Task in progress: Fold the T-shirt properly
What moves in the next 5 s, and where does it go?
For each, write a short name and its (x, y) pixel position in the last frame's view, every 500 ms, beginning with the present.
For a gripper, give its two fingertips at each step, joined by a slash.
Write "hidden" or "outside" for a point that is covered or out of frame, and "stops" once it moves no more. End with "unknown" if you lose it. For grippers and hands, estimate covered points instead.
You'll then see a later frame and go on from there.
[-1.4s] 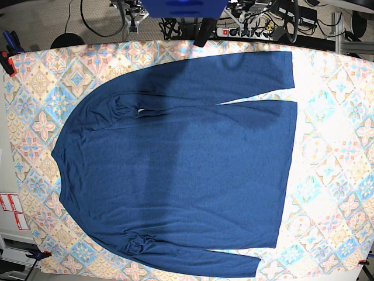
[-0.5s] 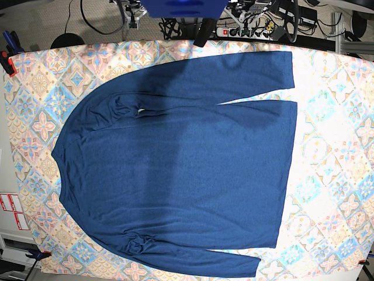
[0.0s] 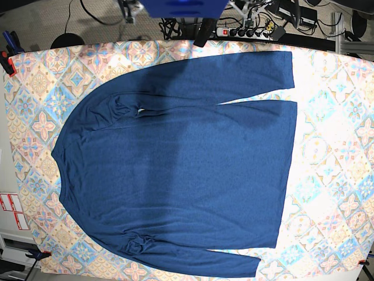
robot's left gripper: (241, 4)/(241, 4) outside (260, 1)/(260, 1) (272, 27)/(271, 27) (297, 56)/(290, 59) (296, 56)/(291, 62) (290, 46)/(286, 52) (290, 47)/(285, 52) (287, 51)/(282, 57) (278, 50)/(273, 57) (277, 60)/(272, 65)
robot's right gripper: outside outside (84, 6)/(84, 6) (71, 37)/(71, 37) (71, 43)/(71, 43) (74, 47)/(74, 47) stops

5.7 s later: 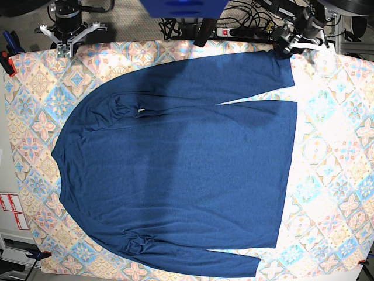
robot's left gripper: (282, 49)/(277, 55) (288, 45)/(283, 51) (288, 49)/(283, 55) (288, 57)/(283, 64) (285, 63)/(285, 64) (287, 64)/(286, 64) (291, 71)/(291, 71) stops
robot's right gripper: (74, 47)/(74, 47) (74, 47)/(74, 47) (74, 47)/(74, 47) (74, 47)/(74, 47) (87, 47)/(87, 47) (97, 64)/(91, 65) (118, 90)/(105, 89) (101, 103)/(90, 98) (105, 97)/(95, 92) (101, 105)/(92, 98) (89, 104)/(80, 97)

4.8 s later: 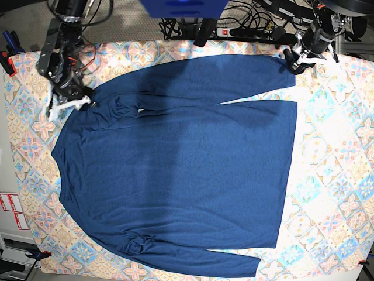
robot's right gripper: (92, 102)/(83, 95) (92, 108)/(83, 101) (91, 107)/(83, 100) (90, 115)/(86, 111) (80, 100)/(80, 100) (77, 105)/(73, 103) (77, 115)/(69, 108) (78, 117)/(70, 110) (66, 113)/(59, 106) (78, 116)/(69, 109) (78, 112)/(77, 111)

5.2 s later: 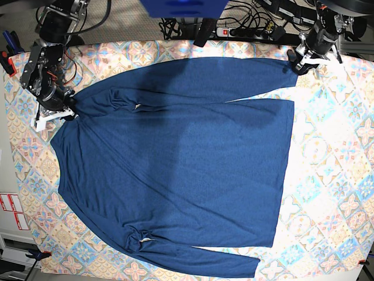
blue long-sleeved T-shirt: (175, 163) (175, 167) (175, 173) (175, 176) (175, 178) stops
robot's left gripper: (295, 71)/(294, 72) (308, 92)/(308, 92) (310, 143)/(309, 144) (301, 149)/(301, 149) (309, 150)/(309, 150) (289, 145)/(289, 146) (289, 126)/(284, 137) (284, 101)/(277, 119) (282, 91)/(276, 110) (280, 86)/(276, 105) (281, 115)/(278, 135)
robot's right gripper: (78, 112)/(78, 111) (83, 111)/(83, 111) (83, 112)/(83, 112) (76, 126)/(75, 125) (70, 129)/(70, 129) stops

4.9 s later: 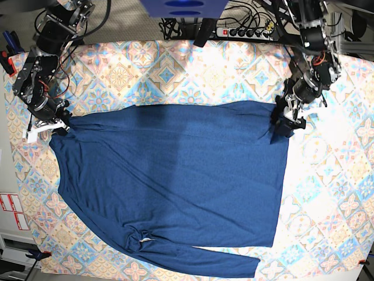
robot's left gripper: (281, 111)/(278, 131) (275, 129)/(274, 139) (285, 117)/(285, 118) (287, 104)/(287, 105) (286, 134)/(285, 134) (280, 137)/(280, 137) (262, 109)/(259, 117) (262, 103)/(256, 117) (266, 105)/(260, 122) (263, 120)/(257, 135) (269, 112)/(268, 113)
robot's right gripper: (71, 128)/(70, 128) (71, 127)/(70, 127) (66, 119)/(65, 119) (63, 103)/(63, 103) (61, 115)/(61, 115) (60, 124)/(60, 123) (60, 124)/(60, 123) (60, 123)/(60, 123) (61, 123)/(60, 123) (61, 123)/(60, 122) (60, 119)/(60, 119)

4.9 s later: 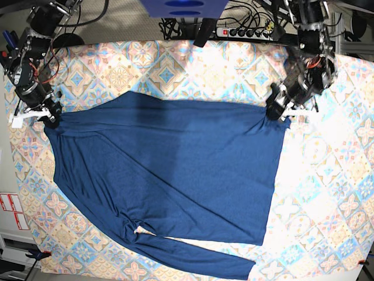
blue long-sleeved T-shirt: (169, 176) (169, 178) (169, 185) (170, 192) stops
robot's left gripper: (266, 117)/(265, 118) (279, 122)/(278, 123) (279, 154)/(278, 155) (283, 173)/(283, 175) (276, 161)/(271, 170) (273, 143)/(263, 163) (278, 136)/(271, 157) (273, 152)/(266, 175) (262, 162)/(262, 163) stops
robot's right gripper: (60, 123)/(60, 122) (59, 123)/(58, 122) (60, 145)/(60, 145) (68, 155)/(67, 154) (72, 150)/(67, 143) (60, 139)/(54, 133) (61, 136)/(54, 131) (61, 137)/(54, 131) (60, 129)/(53, 123) (69, 132)/(63, 124) (77, 137)/(72, 128)

